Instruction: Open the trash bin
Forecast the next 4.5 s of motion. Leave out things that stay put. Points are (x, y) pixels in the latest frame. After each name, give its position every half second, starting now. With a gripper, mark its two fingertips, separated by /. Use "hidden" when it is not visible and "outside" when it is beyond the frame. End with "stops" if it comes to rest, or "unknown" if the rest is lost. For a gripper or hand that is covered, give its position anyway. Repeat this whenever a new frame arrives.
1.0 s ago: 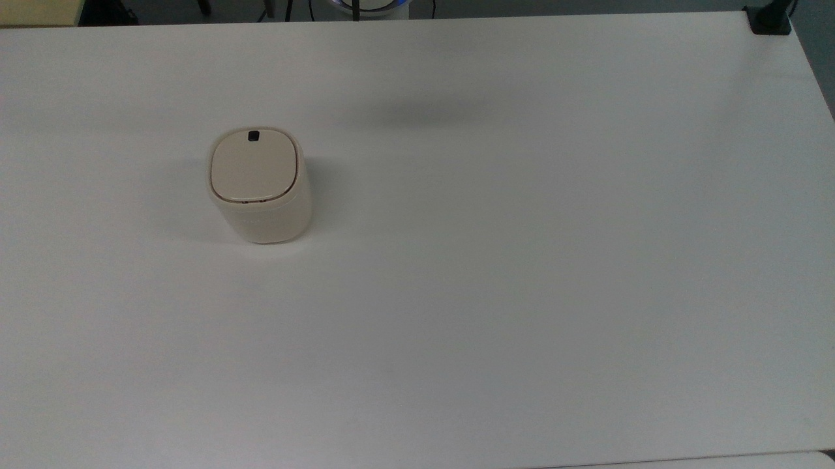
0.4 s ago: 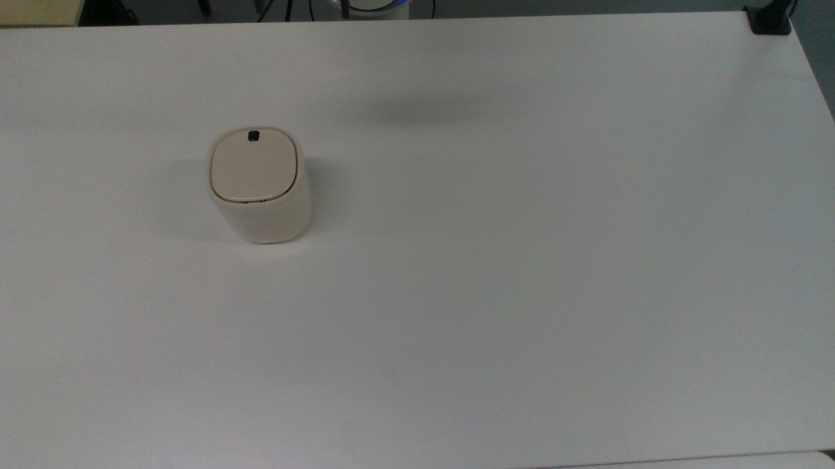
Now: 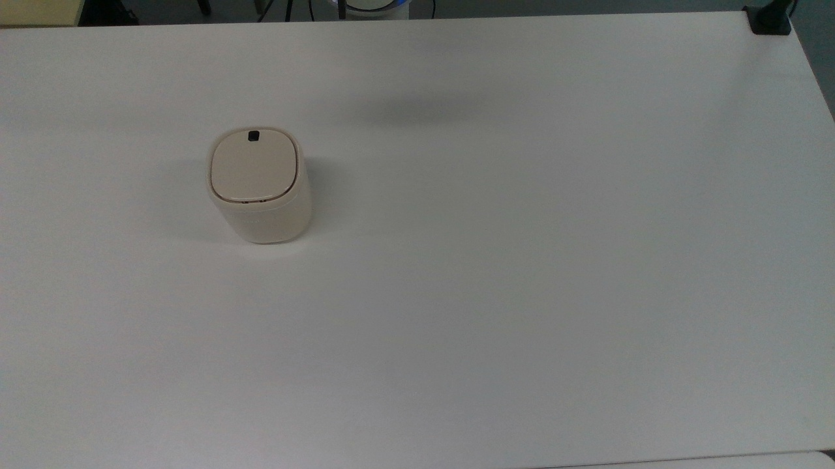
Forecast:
black robot gripper: (260, 14)/(342, 20) (285, 22)/(316, 25) (278, 26)/(285, 27) (237, 77)/(244, 78) (231, 124)/(238, 125) (245, 147)/(250, 148) (248, 145)/(255, 146) (277, 111)/(284, 112) (311, 65)/(318, 67) (312, 53)/(330, 54)

